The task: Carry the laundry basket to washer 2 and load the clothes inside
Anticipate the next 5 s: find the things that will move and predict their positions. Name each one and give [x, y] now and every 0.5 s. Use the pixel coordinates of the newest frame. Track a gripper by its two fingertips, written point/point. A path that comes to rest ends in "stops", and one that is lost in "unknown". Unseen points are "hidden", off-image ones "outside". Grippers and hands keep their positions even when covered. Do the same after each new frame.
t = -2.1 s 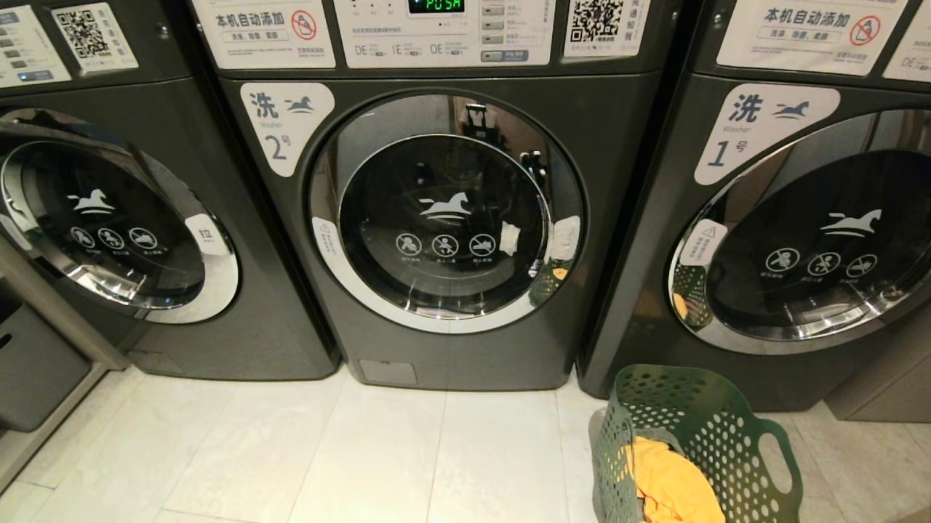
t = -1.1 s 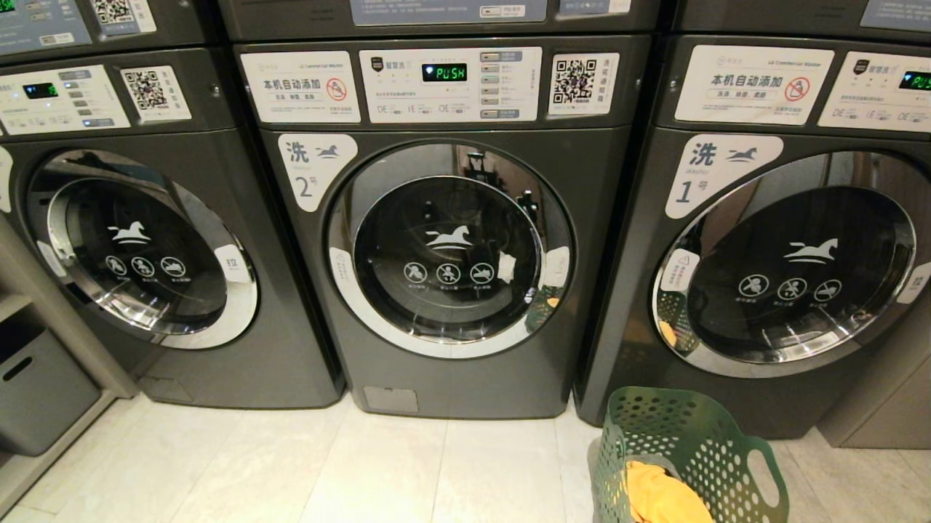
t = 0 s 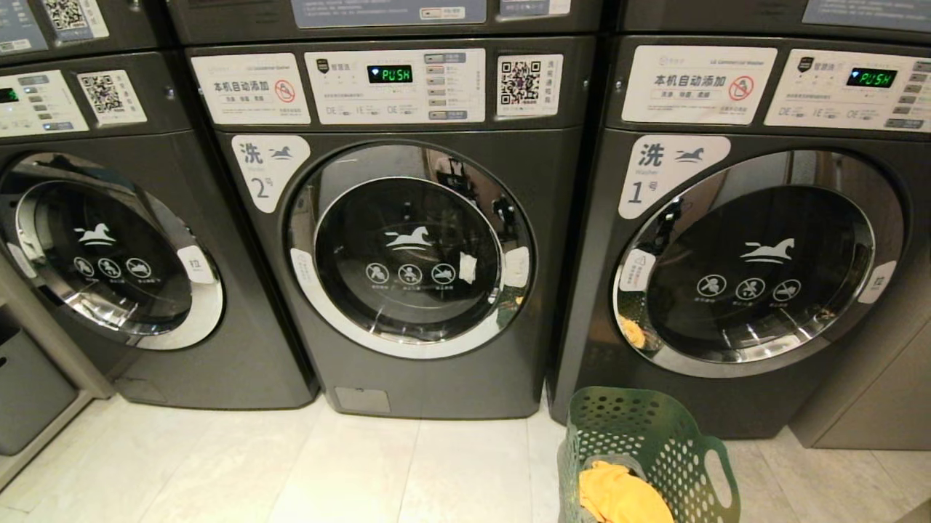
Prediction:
robot's left gripper: outside outside outside outside outside outside [125, 312]/[147, 305] [233, 289]/[275, 284] [283, 275]/[321, 288] [315, 274]/[346, 291] [333, 262]/[363, 276]

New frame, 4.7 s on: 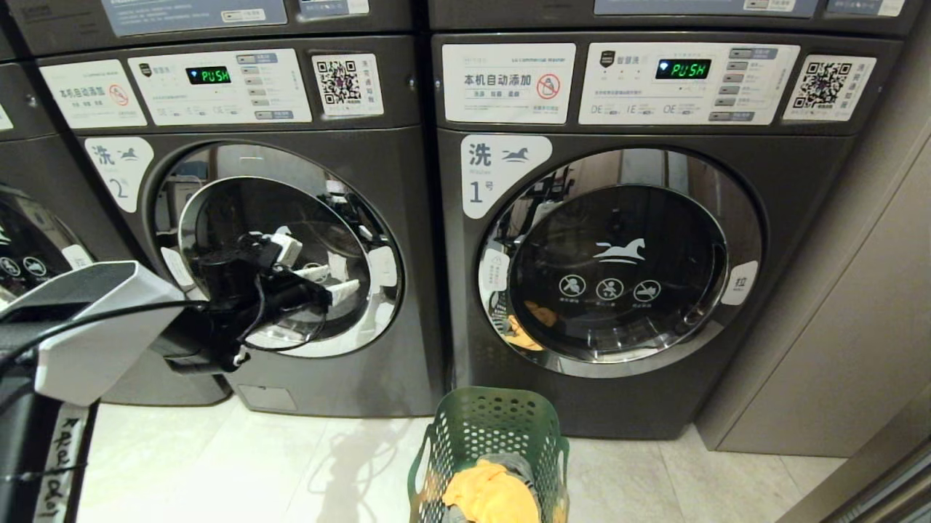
robot's left gripper: [326, 270]/[356, 284] [336, 263]/[366, 277] [351, 267]/[379, 281] [355, 265]/[384, 279] [360, 265]/[389, 278] [365, 270]/[393, 284] [367, 273]/[395, 286] [372, 274]/[399, 288] [366, 272]/[396, 284] [354, 274]/[386, 283] [302, 247]/[345, 249]

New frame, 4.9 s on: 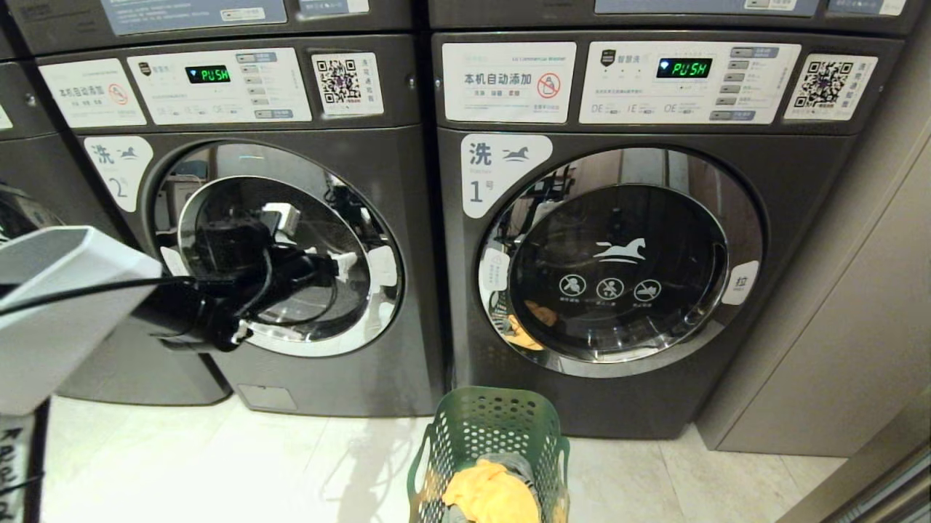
robot's left gripper: [314, 253]/[355, 257] [175, 250]/[245, 247] outside/[93, 435] outside/[89, 444] outside/[90, 444] outside/[84, 433] stops

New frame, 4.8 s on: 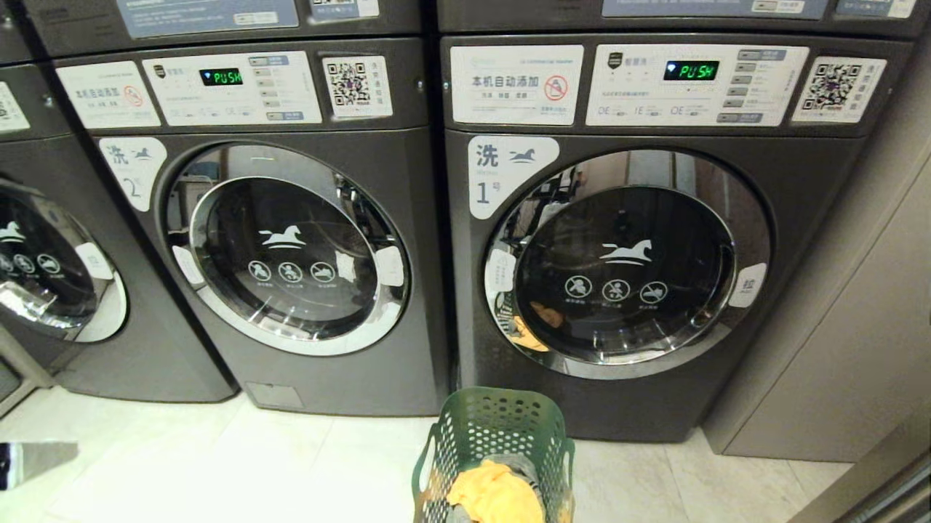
robot's left gripper: outside/[81, 438] outside/[81, 436] outside/[83, 437] outside/[85, 437] outside/[87, 438] outside/[88, 436] outside/[95, 405] [58, 380]/[152, 361] [150, 352]/[214, 340] [198, 333]/[245, 324] [226, 299]/[260, 299]

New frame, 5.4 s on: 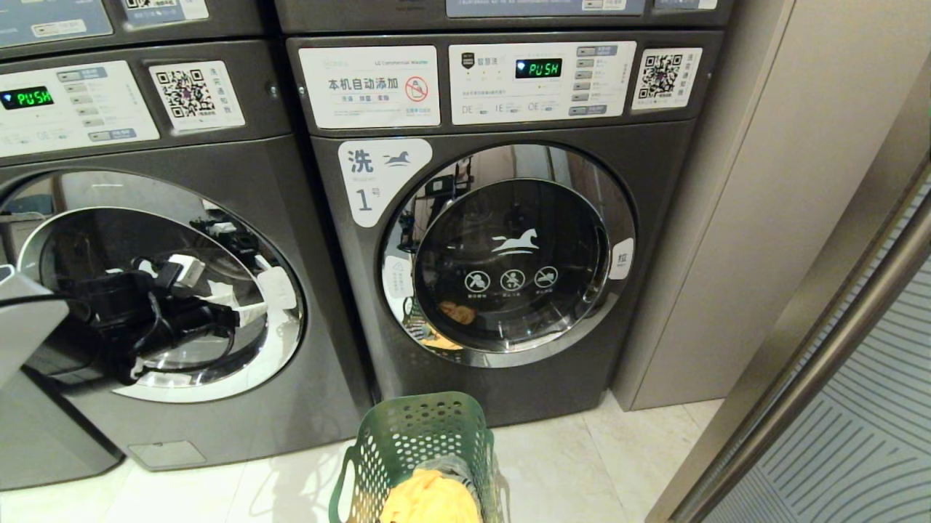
robot's left gripper: [231, 299]/[267, 308] [240, 298]/[275, 308] [256, 294]/[290, 305] [262, 295]/[297, 304] [264, 294]/[299, 301] [270, 291]/[302, 297] [272, 293]/[300, 301] [271, 298]/[296, 307] [273, 298]/[297, 306] [265, 296]/[288, 305] [264, 298]/[285, 307]

